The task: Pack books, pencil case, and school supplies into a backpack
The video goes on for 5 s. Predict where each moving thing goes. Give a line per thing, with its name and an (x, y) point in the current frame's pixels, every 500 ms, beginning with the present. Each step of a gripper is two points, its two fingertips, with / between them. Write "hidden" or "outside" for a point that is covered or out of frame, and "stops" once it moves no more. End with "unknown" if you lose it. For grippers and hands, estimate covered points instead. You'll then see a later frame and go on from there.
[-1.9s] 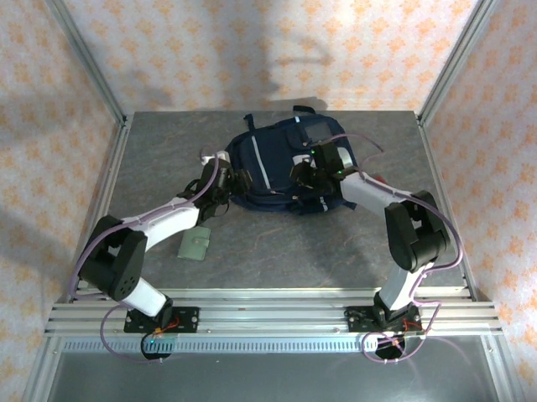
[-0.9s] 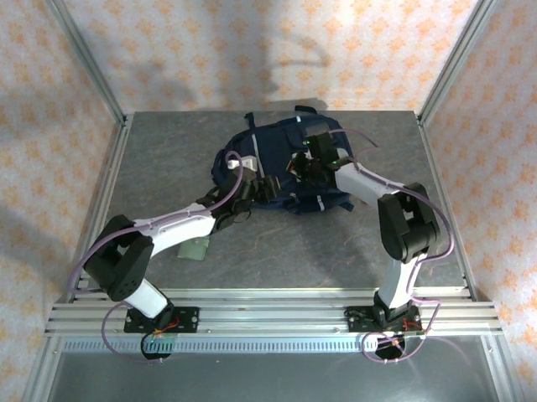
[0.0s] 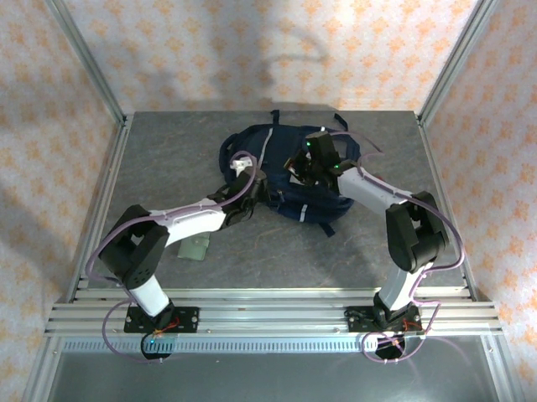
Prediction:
left gripper: (270, 192)/(271, 196) (267, 189)/(267, 193) (263, 185)/(263, 190) (262, 183)/(262, 187) (260, 182)/(260, 186) (254, 183)/(254, 187) (259, 190)/(259, 194) (262, 193)/(262, 196) (263, 196)/(263, 199) (269, 197)/(269, 201) (268, 195)/(268, 198)
right gripper: (286, 165)/(289, 169) (286, 165)/(290, 169) (287, 165)/(290, 169) (288, 165)/(291, 169) (289, 165)/(293, 169) (291, 165)/(294, 169) (292, 161)/(297, 168) (291, 166)/(302, 179) (288, 176)/(296, 185) (286, 178)/(292, 185) (285, 176)/(291, 182)

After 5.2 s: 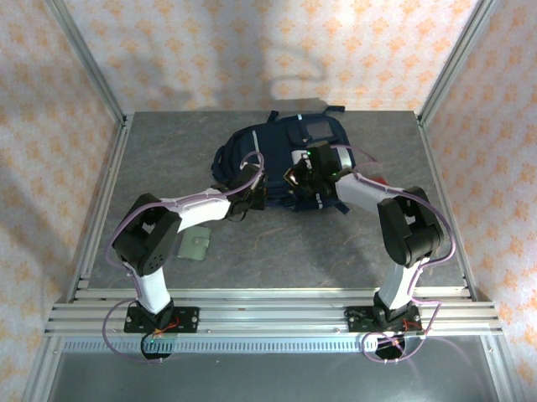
left gripper: (265, 193)/(265, 197) (245, 186)/(245, 189) (264, 196)/(263, 200) (275, 202)/(274, 206) (274, 201)/(274, 205) (254, 196)/(254, 199) (251, 198)/(251, 201) (260, 202)/(260, 205) (264, 195)/(263, 204) (270, 184)/(269, 195) (275, 181)/(274, 192)
right gripper: (285, 176)/(290, 182) (284, 179)/(289, 184) (292, 171)/(303, 183) (293, 171)/(306, 185) (286, 183)/(295, 192) (285, 187)/(291, 193) (286, 179)/(296, 192) (285, 180)/(294, 191) (286, 176)/(292, 182) (288, 170)/(293, 176) (287, 167)/(292, 173)

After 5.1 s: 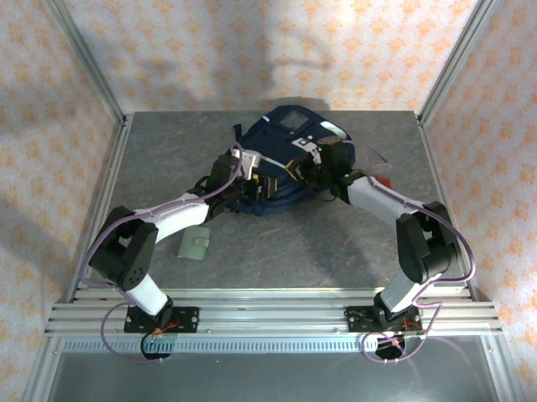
navy blue backpack: (288, 160) (287, 160) (286, 159) (285, 158) (284, 158) (284, 158) (275, 163) (265, 169) (260, 172) (265, 168) (265, 169)
left gripper: (276, 181)/(275, 192) (268, 173)/(267, 184) (273, 175)/(269, 184) (278, 180)/(273, 190) (277, 179)/(275, 186) (260, 176)/(258, 182) (264, 183)/(263, 188) (274, 192)/(273, 197) (271, 201)/(271, 205) (266, 199)/(265, 203) (262, 200)/(262, 204)
right gripper: (286, 167)/(291, 173) (284, 162)/(289, 168) (283, 161)/(288, 166) (281, 161)/(286, 167) (281, 162)/(286, 167) (282, 163)/(287, 168) (282, 166)/(288, 171) (283, 170)/(288, 175) (284, 171)/(290, 176) (298, 153)/(303, 159) (299, 154)/(304, 159)

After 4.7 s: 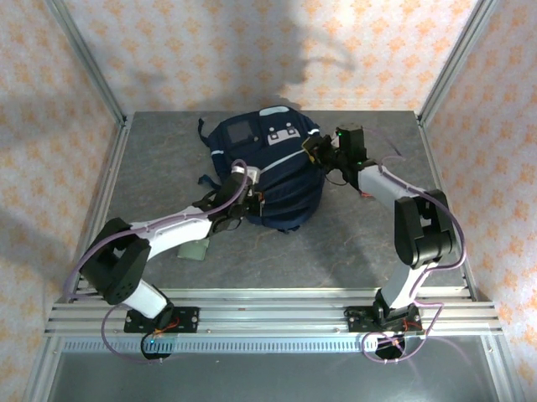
left gripper: (263, 198)/(263, 202) (262, 201)/(261, 205) (261, 204)/(261, 209) (267, 210)/(267, 214) (270, 213)/(270, 217) (266, 211)/(265, 217) (274, 200)/(273, 213) (270, 172)/(276, 177) (271, 168)/(276, 171) stops
right gripper: (303, 146)/(308, 152) (297, 159)/(301, 164) (293, 168)/(297, 175) (296, 163)/(304, 179) (297, 164)/(307, 183) (293, 179)/(298, 184) (289, 165)/(294, 171) (298, 164)/(304, 171) (347, 169)/(357, 182) (366, 182)/(374, 194) (368, 182)/(372, 196)

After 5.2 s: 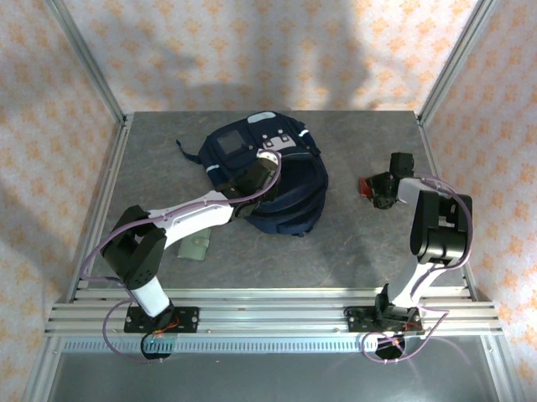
red wallet-style notebook: (375, 186) (371, 172) (348, 170) (307, 179) (289, 174) (285, 174) hidden hidden hidden hidden hidden
green wallet-style notebook: (194, 243) (194, 243) (194, 243) (194, 243) (194, 243) (194, 243) (194, 243) (194, 243) (194, 243) (208, 227) (226, 208)
left gripper: (273, 165)/(278, 168) (273, 163)/(278, 166) (275, 159)/(280, 162) (279, 159)/(284, 163) (280, 161)/(285, 164) (279, 163)/(284, 167) (266, 177)/(263, 198) (206, 214)/(204, 230) (199, 228)/(200, 239) (207, 217)/(208, 226) (219, 201)/(218, 208)
right gripper: (368, 180)/(369, 196) (370, 176)/(371, 183) (350, 179)/(352, 183) (306, 187)/(309, 190) (286, 177)/(289, 185) (293, 175)/(302, 194) (305, 190)/(310, 202) (274, 207)/(275, 215) (269, 210)/(270, 219) (267, 204)/(269, 213) (266, 196)/(269, 204)

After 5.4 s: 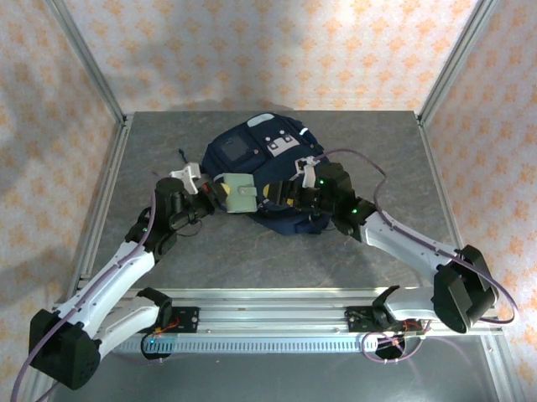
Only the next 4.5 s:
green wallet-style notebook: (240, 193) (263, 191) (326, 170) (350, 181) (349, 190) (338, 191) (318, 179) (300, 166) hidden hidden
left gripper: (228, 188)/(227, 193) (253, 185)/(251, 190) (290, 179)/(290, 189) (311, 188)/(314, 197) (313, 179)/(316, 185) (310, 166)/(313, 170) (302, 154)/(306, 157) (303, 153)/(307, 157) (304, 161)/(305, 171) (305, 173)/(300, 190)
right gripper: (265, 189)/(268, 198) (270, 192)/(272, 197) (327, 173)/(329, 178) (350, 183)/(352, 187) (350, 191)/(351, 196) (340, 193)/(341, 197) (320, 180)/(321, 184) (307, 167)/(312, 179) (312, 179)/(323, 200) (318, 193)/(331, 210)

